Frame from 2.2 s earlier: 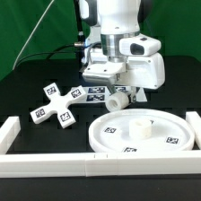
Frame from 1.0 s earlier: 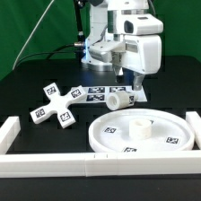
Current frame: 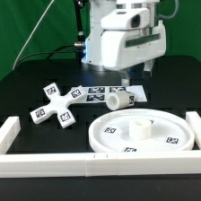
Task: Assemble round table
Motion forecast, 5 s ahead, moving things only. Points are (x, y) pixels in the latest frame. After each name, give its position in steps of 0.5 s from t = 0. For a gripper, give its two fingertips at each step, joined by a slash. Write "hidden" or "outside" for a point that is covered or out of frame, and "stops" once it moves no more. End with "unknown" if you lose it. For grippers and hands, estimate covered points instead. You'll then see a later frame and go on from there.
white cross-shaped table base: (58, 105) (58, 105) (58, 105) (58, 105) (58, 105) (58, 105) (58, 105) (58, 105) (61, 105) (67, 103) (70, 102)
gripper: (129, 85)/(145, 79) (122, 83)/(148, 78) (110, 80)/(139, 77) (110, 80)/(140, 78) (103, 85)/(130, 83) (106, 88)/(133, 86) (106, 89)/(134, 87) (105, 92)/(132, 91) (106, 93)/(133, 92) (108, 97)/(134, 96) (110, 98)/(137, 97)

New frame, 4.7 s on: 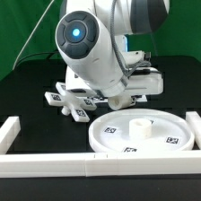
white cylindrical table leg: (121, 100) (122, 100) (122, 100) (122, 100) (121, 100) (127, 91) (132, 82) (130, 79) (130, 70) (134, 77) (142, 81)
gripper: (109, 97)/(136, 96) (111, 100)/(138, 98) (111, 101)/(138, 100) (110, 99)/(137, 98) (111, 102)/(138, 101) (116, 102)/(133, 102) (123, 85)/(141, 84) (124, 81)/(142, 78) (119, 69)/(140, 65) (121, 75)/(143, 72) (128, 75)/(151, 72)

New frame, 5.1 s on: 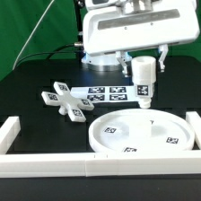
white cylindrical table leg: (144, 81) (144, 85) (143, 91) (142, 98) (141, 104) (141, 105) (141, 105) (140, 105) (140, 105) (140, 106) (140, 107)
gripper: (131, 75)/(154, 72) (132, 79)/(155, 77) (129, 89)/(151, 88) (131, 93)/(153, 92) (130, 99)/(152, 98) (128, 99)/(157, 96) (128, 93)/(163, 87) (123, 100)/(157, 94) (128, 99)/(150, 97) (132, 98)/(151, 101) (135, 98)/(148, 101)

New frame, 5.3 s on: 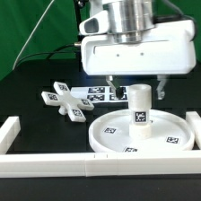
gripper: (122, 97)/(153, 99) (119, 101)/(155, 98) (124, 101)/(155, 95) (129, 100)/(151, 98) (129, 99)/(150, 101) (132, 98)/(145, 102) (123, 100)/(157, 99) (123, 102)/(157, 96) (128, 102)/(154, 92) (135, 103)/(153, 95) (135, 102)/(153, 97)

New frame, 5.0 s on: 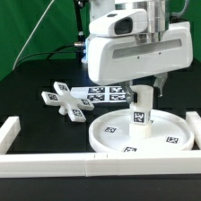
gripper: (135, 102)/(153, 97) (128, 101)/(150, 100) (127, 100)/(147, 102) (133, 98)/(140, 103) (130, 97)/(151, 102) (127, 101)/(160, 101) (123, 102)/(157, 97) (128, 104)/(152, 96) (132, 103)/(148, 98) (130, 102)/(151, 100) (129, 101)/(149, 102)

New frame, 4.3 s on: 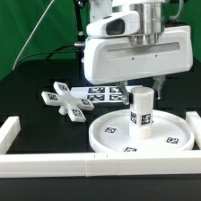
gripper: (132, 103)/(151, 100) (128, 102)/(150, 101) (131, 100)/(149, 102) (125, 101)/(156, 101) (126, 102)/(159, 98) (130, 103)/(157, 96) (135, 104)/(150, 98) (134, 103)/(151, 99) (131, 103)/(152, 102) (130, 102)/(151, 104) (131, 101)/(149, 104)

